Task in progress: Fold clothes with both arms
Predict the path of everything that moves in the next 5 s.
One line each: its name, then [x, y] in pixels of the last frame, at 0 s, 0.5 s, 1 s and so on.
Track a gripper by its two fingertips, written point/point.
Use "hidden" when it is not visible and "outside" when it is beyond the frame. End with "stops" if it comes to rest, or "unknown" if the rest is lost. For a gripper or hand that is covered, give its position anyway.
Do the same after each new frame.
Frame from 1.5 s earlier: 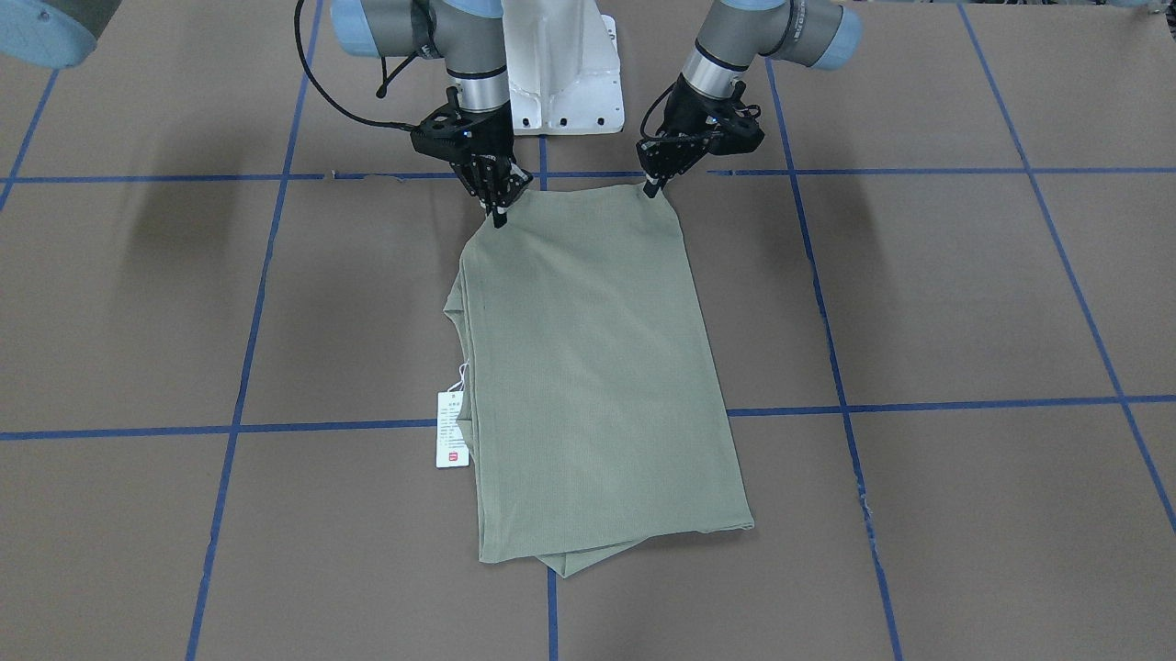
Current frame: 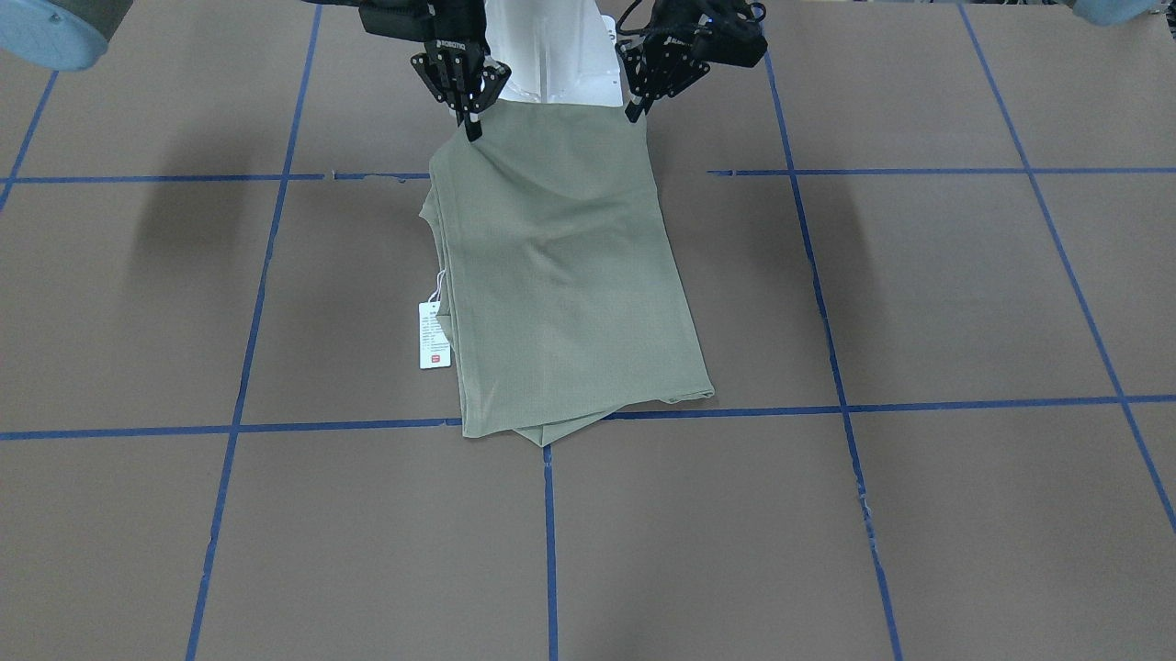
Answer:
green shirt with tag: [560, 279] [563, 309] [565, 339] [566, 355] stops
robot's left gripper: [634, 123]/[632, 123] [671, 231]/[669, 231] [679, 313]/[676, 313] [697, 345]/[694, 345] [718, 345]/[683, 346] [746, 339]/[680, 333] stops
robot's right gripper: [474, 143]/[470, 142] [485, 262]/[481, 261] [505, 360]/[500, 358] [504, 393]/[499, 391] [513, 412]/[484, 402] [553, 388]/[487, 373] [569, 346]/[505, 340] [553, 368]/[488, 364] [525, 447]/[456, 438] [480, 508]/[406, 497] [545, 461]/[473, 453]

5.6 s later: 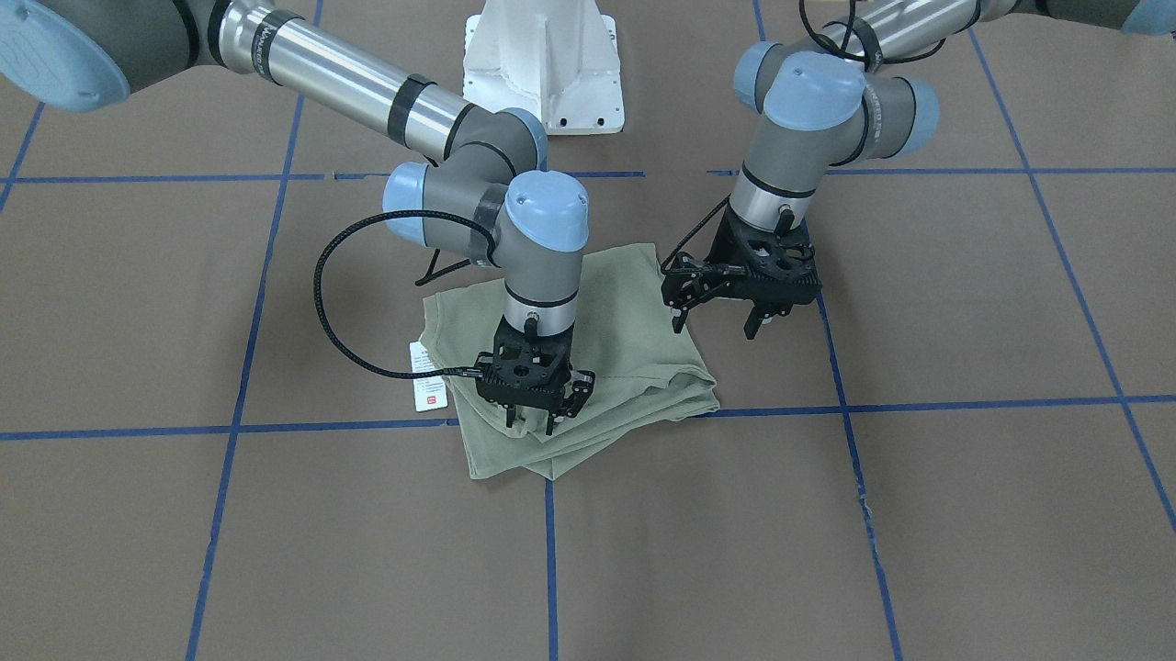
robot's left gripper: [745, 336]/[679, 330] [746, 337]/[679, 330] [746, 337]/[680, 331] [741, 336]/[675, 331] [714, 353]/[659, 359] [697, 375]/[657, 388] [689, 379]/[649, 391] [683, 392]/[648, 403] [671, 401]/[670, 402] [691, 400]/[689, 400] [698, 401]/[695, 402]
robot's right gripper: [552, 431]/[508, 423] [527, 437]/[522, 436] [495, 467]/[494, 467] [523, 475]/[480, 467] [556, 459]/[479, 451] [547, 460]/[469, 454] [539, 461]/[461, 455] [538, 461]/[460, 454] [538, 460]/[461, 454] [535, 460]/[458, 453] [528, 461]/[451, 454]

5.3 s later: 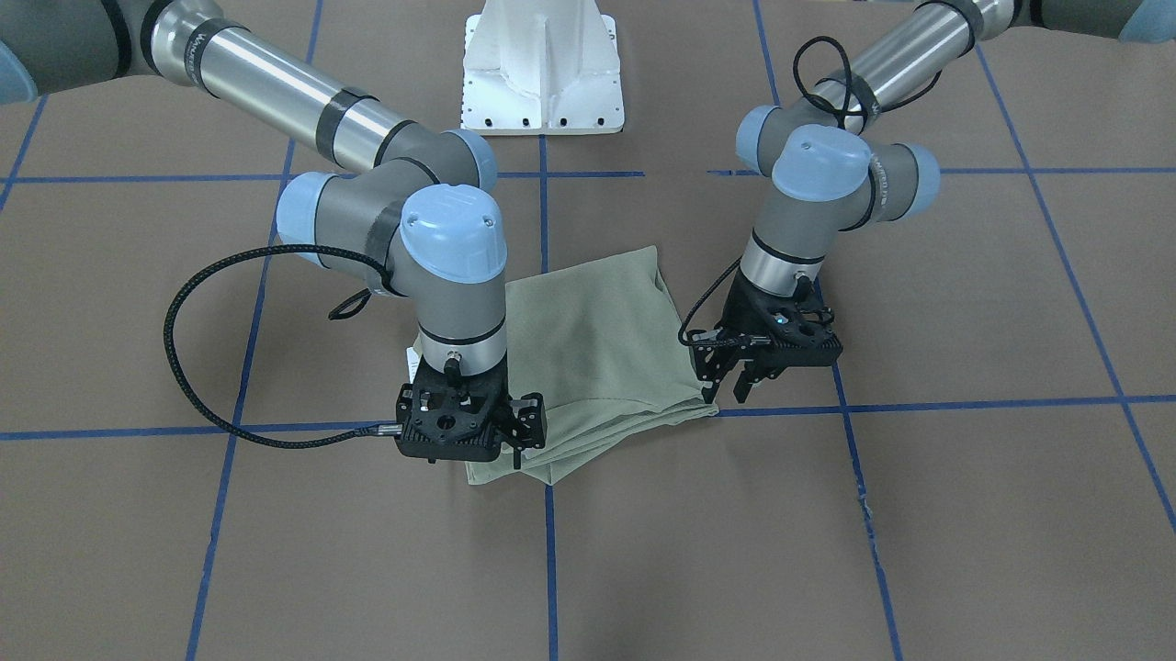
robot's left gripper: [736, 399]/[711, 399] [937, 359]/[858, 343] [1136, 314]/[1055, 300] outside/[1110, 268] outside/[1137, 226] outside outside stops
robot's right gripper: [513, 464]/[436, 459] [354, 493]/[264, 497] outside outside outside outside outside outside outside outside outside

